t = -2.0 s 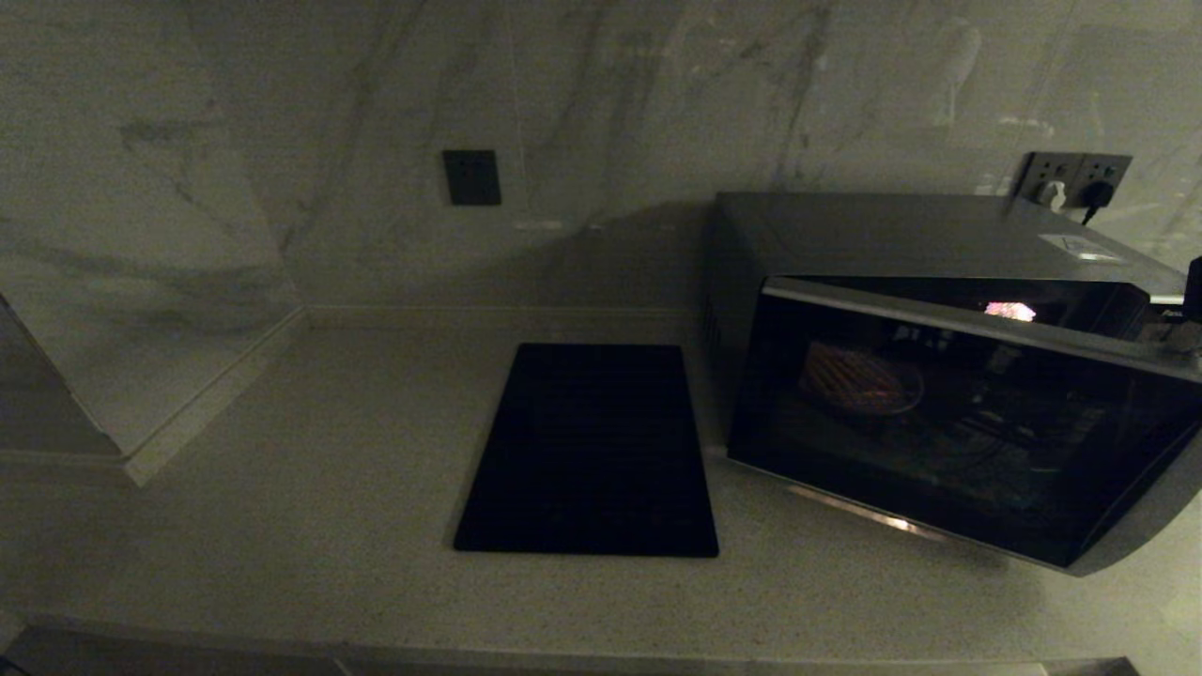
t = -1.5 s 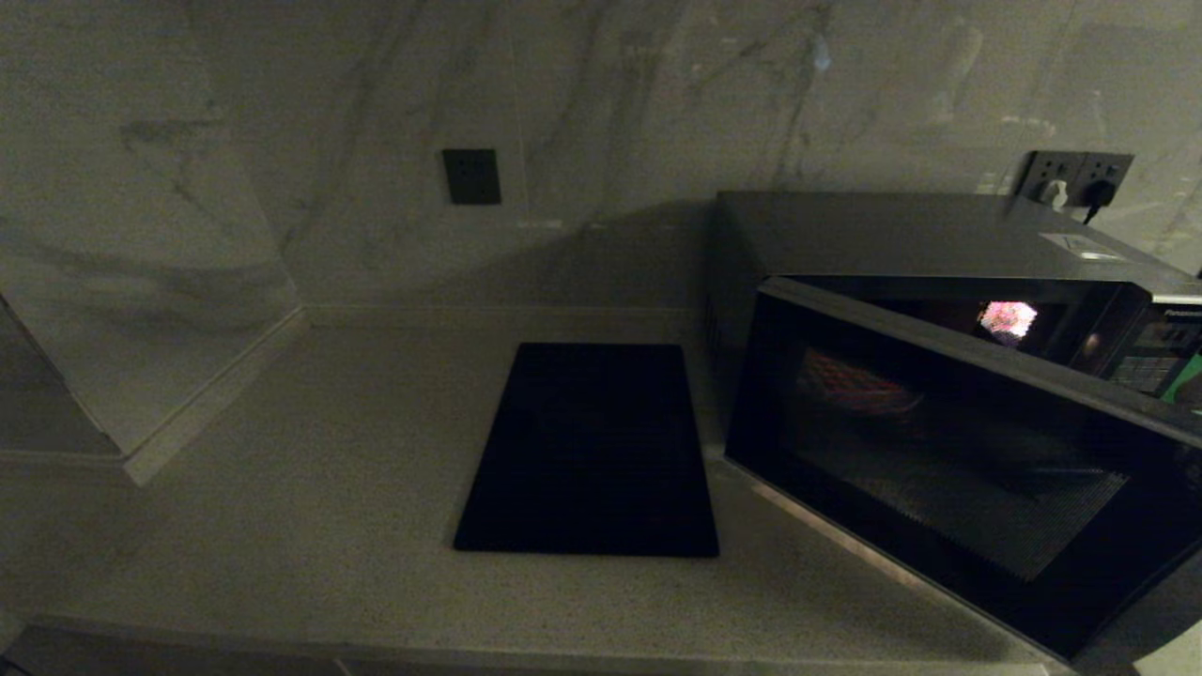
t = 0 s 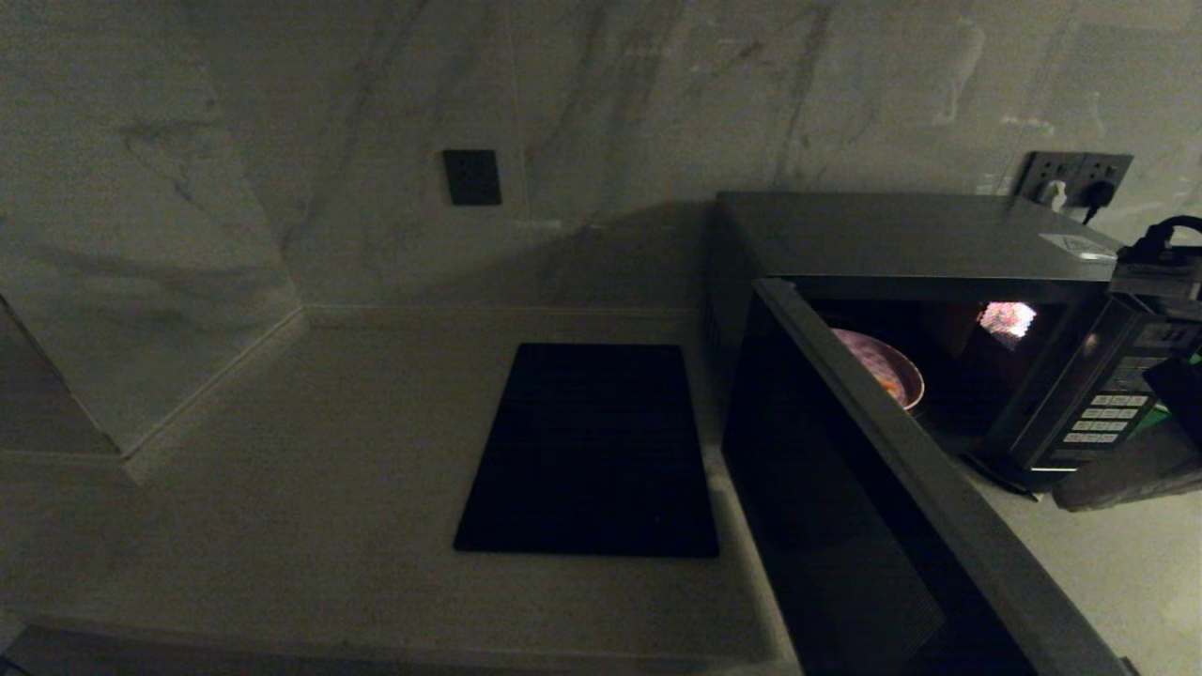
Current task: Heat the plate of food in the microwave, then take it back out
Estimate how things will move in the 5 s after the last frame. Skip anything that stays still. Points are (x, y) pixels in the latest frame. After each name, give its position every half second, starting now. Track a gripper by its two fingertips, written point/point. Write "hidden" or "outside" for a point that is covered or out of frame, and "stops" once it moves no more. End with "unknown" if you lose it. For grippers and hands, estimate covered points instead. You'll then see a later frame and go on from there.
black microwave door: (875, 516) (839, 514) (811, 507) stops
robot's right gripper: (1030, 507)/(1032, 508) (1005, 517)/(1007, 518) (1043, 505)/(1046, 505) outside outside outside outside (1167, 367)/(1169, 369) (1102, 385)/(1104, 387) (1070, 389)/(1072, 391) (1027, 375)/(1077, 411)

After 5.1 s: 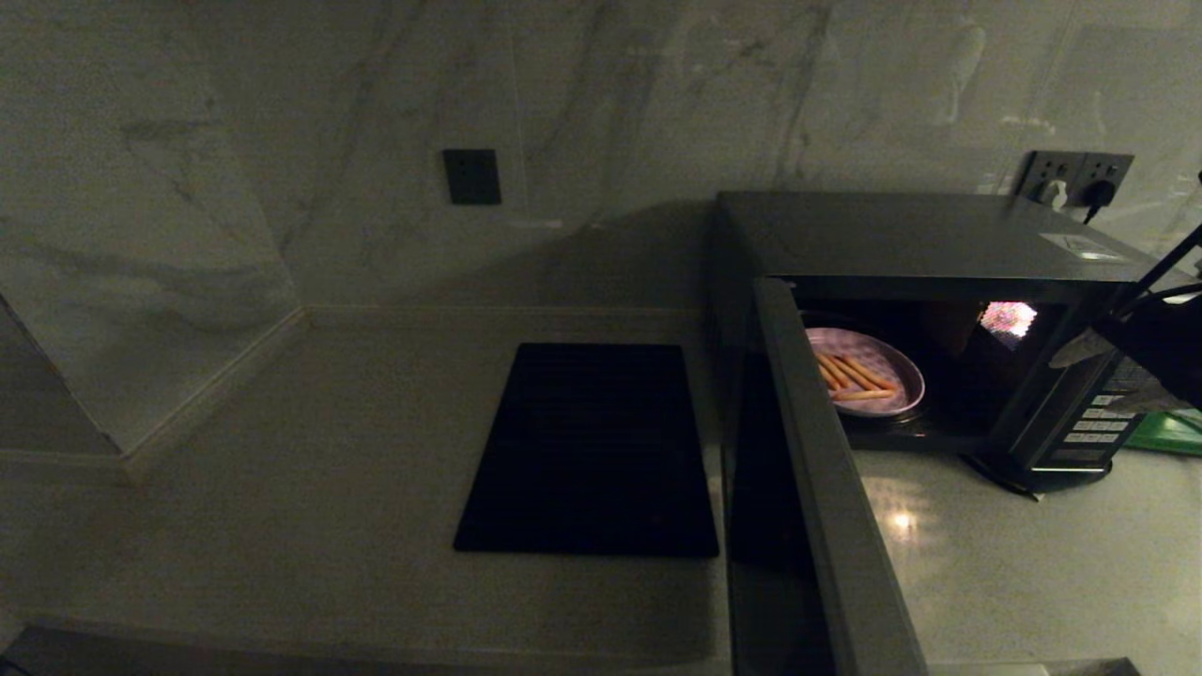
robot's right gripper: (1022, 374)/(1077, 413) (1008, 391)/(1090, 449) (968, 389)/(1052, 454) (924, 357)/(988, 426) (904, 364)/(956, 432) (903, 378)/(952, 447) (894, 357)/(934, 427) (909, 363)/(947, 435) (903, 380)/(946, 452) (888, 391)/(932, 461) (877, 391)/(919, 458)

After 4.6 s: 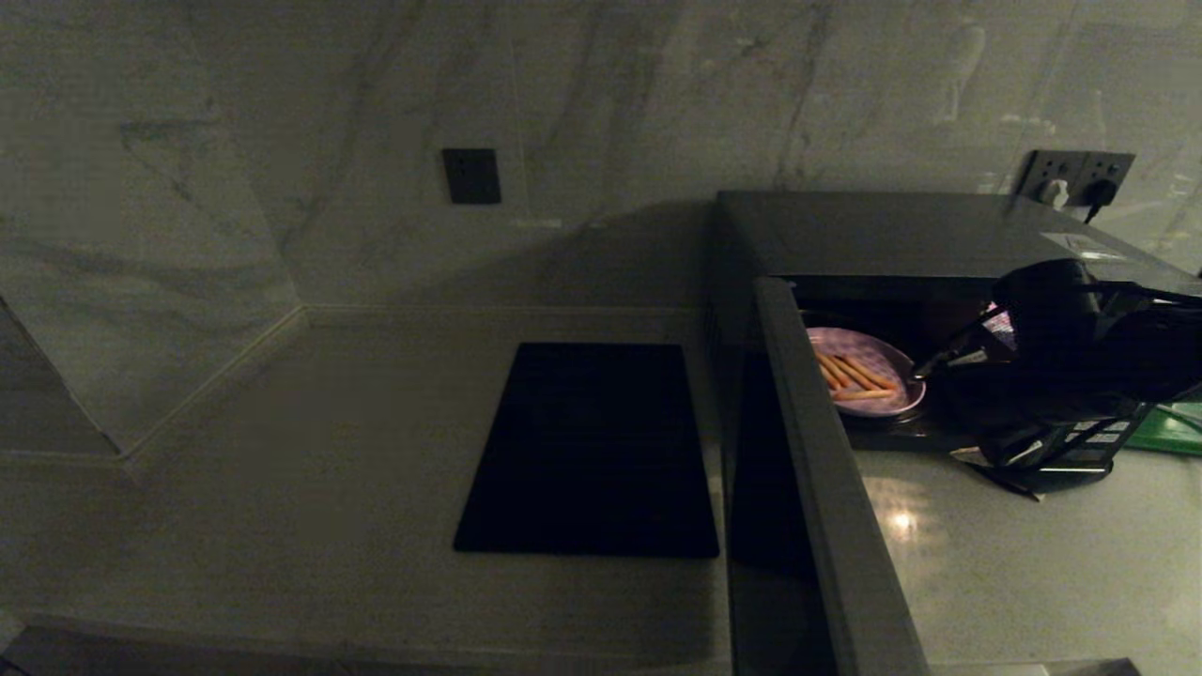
robot's right gripper: (885, 390)/(929, 460) (875, 392)/(917, 459) (870, 393)/(911, 458) (861, 384)/(900, 447) (851, 382)/(887, 443) (850, 388)/(888, 447) (847, 391)/(885, 450) (846, 401)/(886, 460) (846, 406)/(887, 465) (856, 411)/(899, 470) (860, 415)/(904, 475)

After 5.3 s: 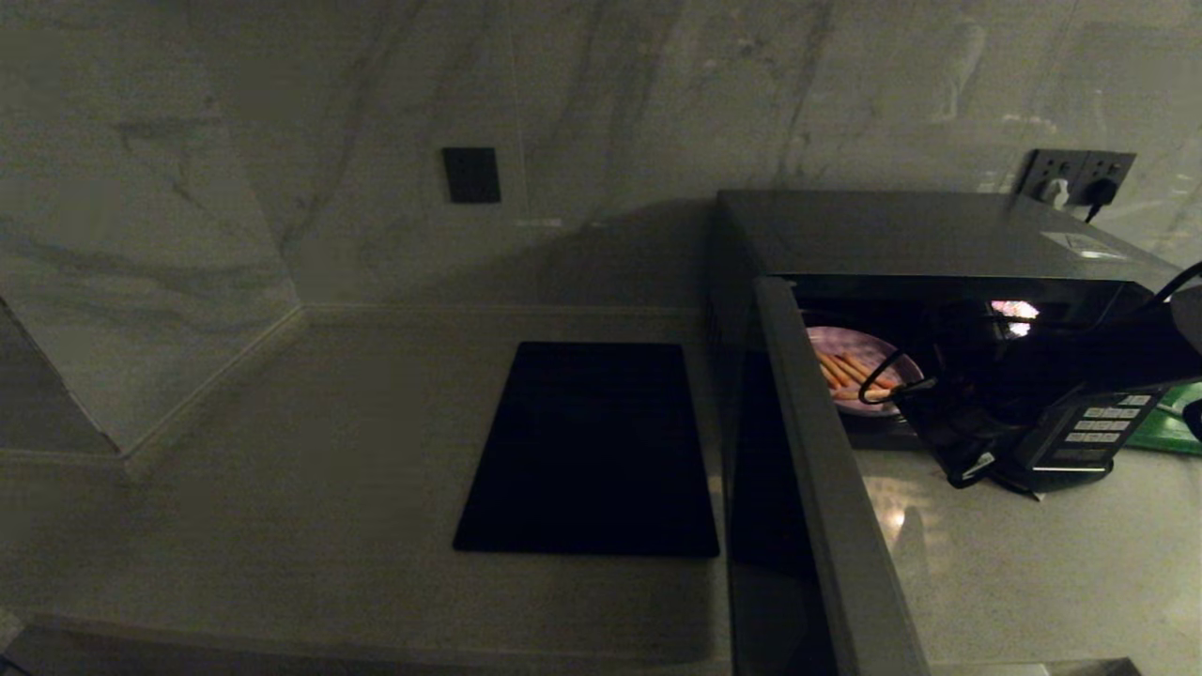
robot's right gripper: (863, 419)/(908, 479) (868, 424)/(915, 485) (873, 427)/(922, 489) (873, 425)/(921, 487) (873, 419)/(921, 480) (872, 416)/(921, 477) (868, 428)/(917, 490) (866, 426)/(914, 488) (873, 430)/(905, 472) (890, 445)/(891, 447) (897, 441)/(899, 443)

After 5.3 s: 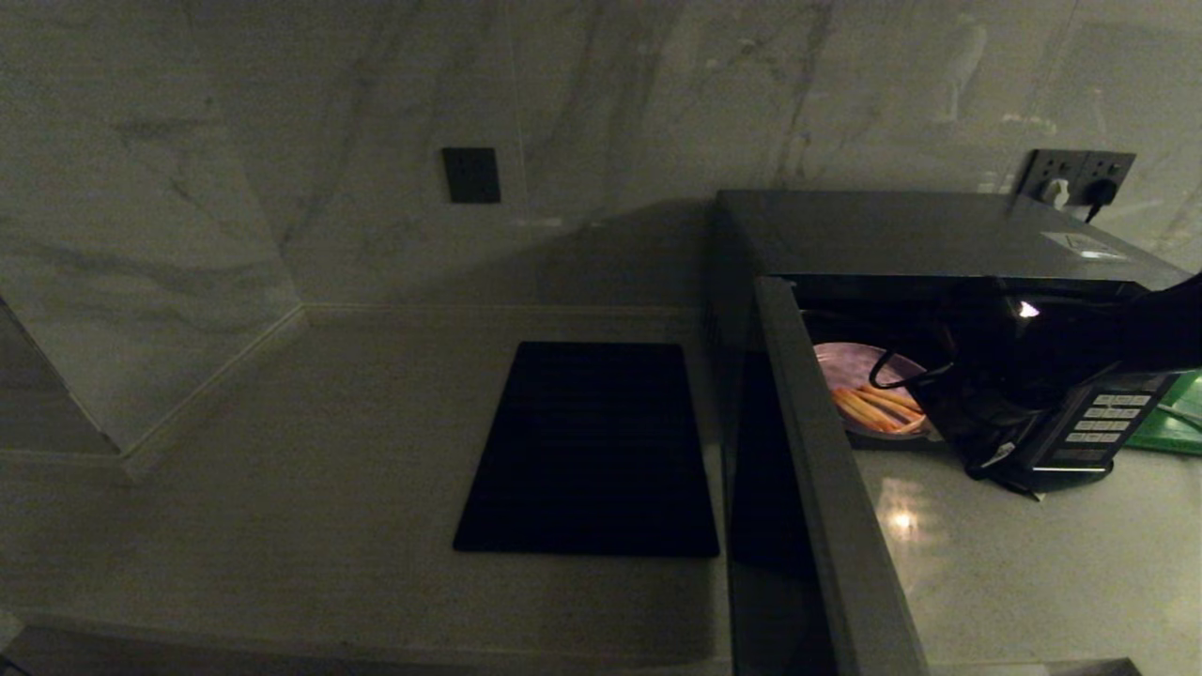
purple plate of food sticks: (870, 391) (883, 385) (900, 388) (942, 409) (1015, 434) (1103, 451) (1190, 467) (1200, 495) (1200, 524) (1200, 545) (1200, 546)
robot's right gripper: (902, 439)/(903, 440) (914, 432)/(915, 433) (940, 437)/(941, 439) (995, 465)/(996, 467) (1098, 505)/(1101, 508) outside outside outside outside outside outside

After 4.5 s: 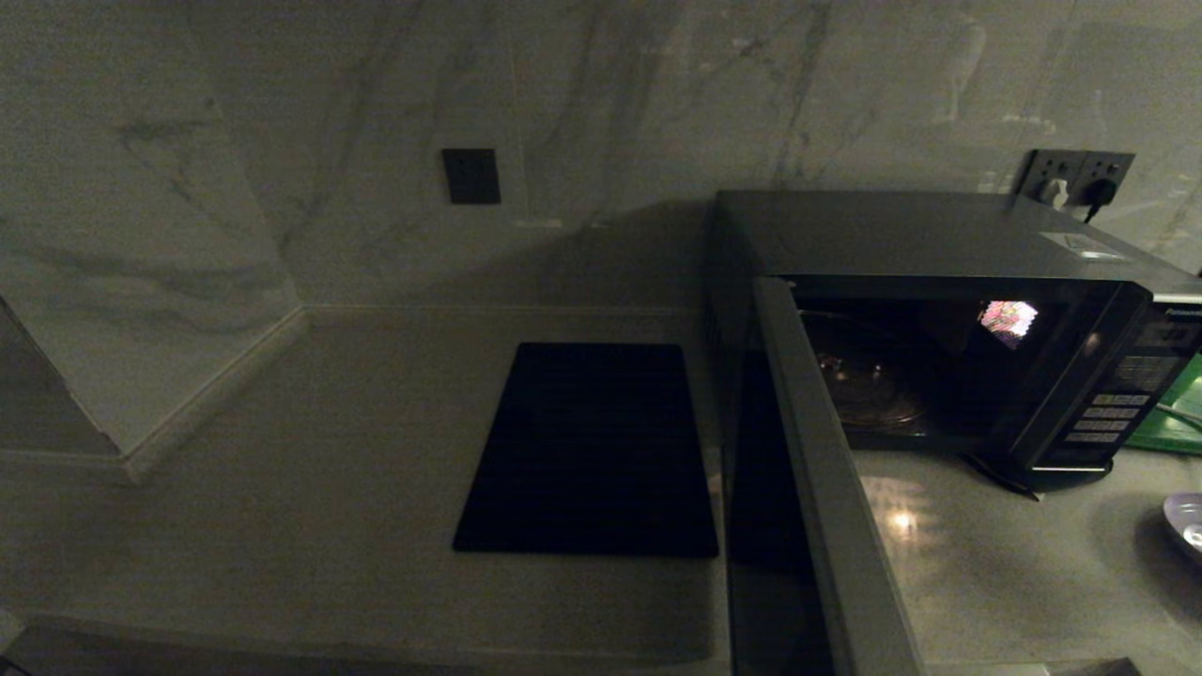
robot's right gripper: outside outside outside outside outside outside outside outside outside outside (1032, 107)/(1035, 109)

